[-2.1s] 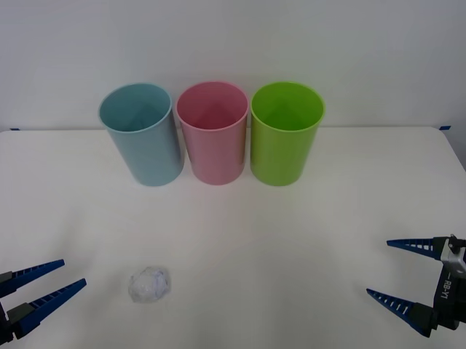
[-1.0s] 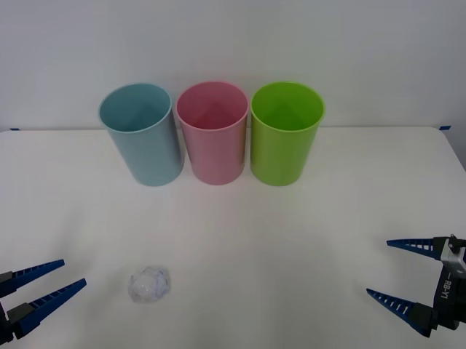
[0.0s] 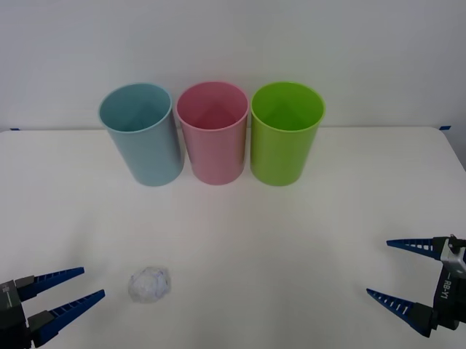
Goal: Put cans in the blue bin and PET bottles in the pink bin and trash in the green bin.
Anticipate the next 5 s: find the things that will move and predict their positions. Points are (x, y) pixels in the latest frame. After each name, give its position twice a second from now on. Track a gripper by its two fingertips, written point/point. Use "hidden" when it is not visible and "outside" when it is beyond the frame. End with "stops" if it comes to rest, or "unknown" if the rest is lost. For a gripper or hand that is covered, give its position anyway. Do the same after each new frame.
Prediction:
robot's left gripper: (100, 295)/(82, 272) (113, 285)/(88, 268) (126, 288)/(97, 270) (128, 291)/(99, 276) (136, 298)/(108, 280) (141, 298)/(114, 277) (146, 302)/(119, 280) (153, 301)/(126, 279) (162, 300)/(135, 278) (166, 298)/(139, 275) (167, 295)/(140, 272)

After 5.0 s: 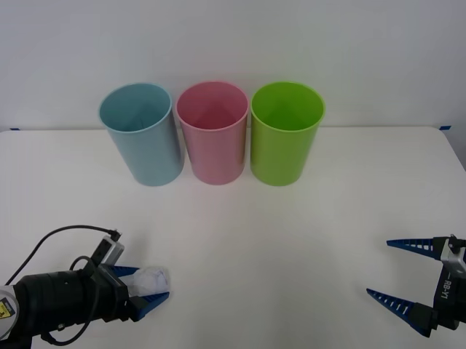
crumpled white paper ball: (149, 284) (149, 284) (146, 284) (145, 280) (140, 270) (133, 263) (127, 246) (123, 207) (129, 153) (175, 105) (216, 74)
robot's left gripper: (167, 295)/(140, 272) (169, 296)/(144, 274) (157, 287)/(151, 282) (158, 283)/(152, 278) (155, 273)/(151, 267) (148, 264)/(144, 257) (145, 250)/(143, 241) (137, 208)/(136, 199) (145, 151)/(140, 143) (197, 96)/(190, 89) (232, 72)/(224, 67)

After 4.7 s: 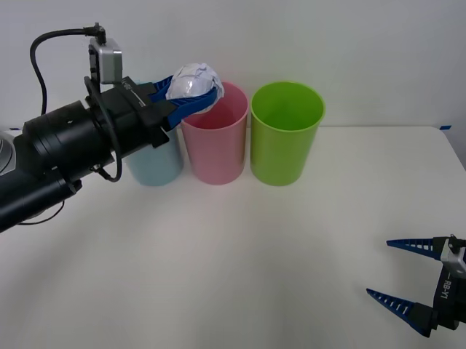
crumpled white paper ball: (195, 88) (233, 64) (259, 67) (277, 73) (280, 83) (280, 85) hidden hidden hidden hidden hidden
robot's left gripper: (212, 86)/(204, 80) (251, 60)/(242, 57) (275, 64)/(266, 62) (289, 76)/(279, 75) (293, 81)/(283, 80) (291, 86)/(281, 84) (298, 83)/(273, 80) (314, 79)/(269, 76) (323, 72)/(277, 71) (326, 41)/(284, 51) (290, 38)/(259, 38)

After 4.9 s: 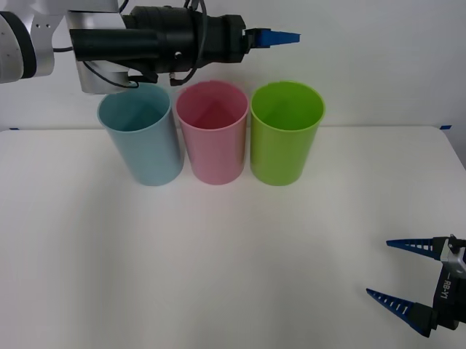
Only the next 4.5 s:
robot's left gripper: (295, 38)/(262, 39) (247, 49)/(228, 40) (190, 79)/(179, 58) (135, 105)/(127, 78) (97, 151)/(92, 118) (83, 211)/(72, 173) (88, 249)/(69, 213) (81, 281)/(60, 244) (79, 301)/(58, 263) (76, 300)/(55, 263)

